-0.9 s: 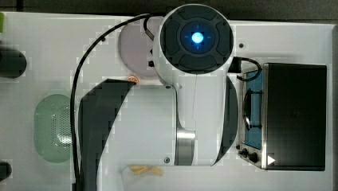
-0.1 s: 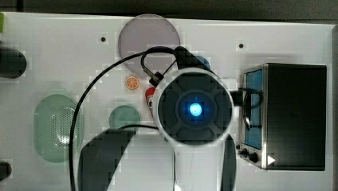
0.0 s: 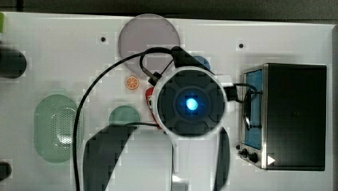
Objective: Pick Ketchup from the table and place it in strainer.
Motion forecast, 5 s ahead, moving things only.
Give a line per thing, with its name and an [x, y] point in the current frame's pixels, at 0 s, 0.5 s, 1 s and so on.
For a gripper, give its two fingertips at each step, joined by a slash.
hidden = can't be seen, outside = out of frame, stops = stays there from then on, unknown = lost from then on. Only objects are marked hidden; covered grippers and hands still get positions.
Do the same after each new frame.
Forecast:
red ketchup bottle: [158, 107] [158, 107] [158, 107] [158, 107] [158, 105] [160, 103] [157, 97] [132, 100] [88, 110] [59, 117] [62, 120]
gripper: [191, 106]/[163, 85] [180, 106]/[154, 101] [174, 104]/[151, 108] [170, 108]/[149, 112] [167, 111]/[152, 114] [169, 110]/[154, 112] [170, 102]/[152, 106] [144, 108]/[125, 111] [92, 120]/[75, 122] [61, 125]/[42, 125] [67, 129]/[48, 127]

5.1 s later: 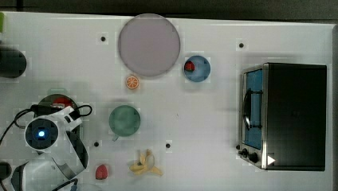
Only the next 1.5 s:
gripper: [69, 130]/[47, 127] [71, 119]/[44, 115] [117, 101]/[91, 89] [177, 115]/[153, 90]

